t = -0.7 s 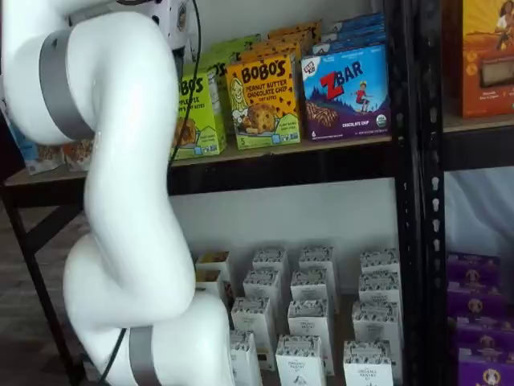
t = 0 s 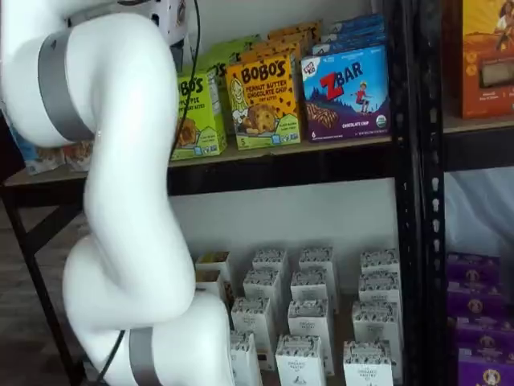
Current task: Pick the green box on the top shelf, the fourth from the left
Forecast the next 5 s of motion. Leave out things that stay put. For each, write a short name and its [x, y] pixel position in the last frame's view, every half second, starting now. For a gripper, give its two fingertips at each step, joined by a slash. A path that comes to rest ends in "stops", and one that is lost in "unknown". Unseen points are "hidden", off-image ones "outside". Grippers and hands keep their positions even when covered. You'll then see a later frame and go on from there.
white gripper with black fingers: [174, 74]/[159, 73] [177, 70]/[159, 70] [179, 65]/[160, 66] [185, 63]/[164, 64] [193, 63]/[170, 64] [198, 65]/[176, 66] [201, 67]/[179, 68] [203, 69]/[180, 70] [204, 71]/[183, 73] [199, 85]/[184, 80] [194, 101]/[186, 87]

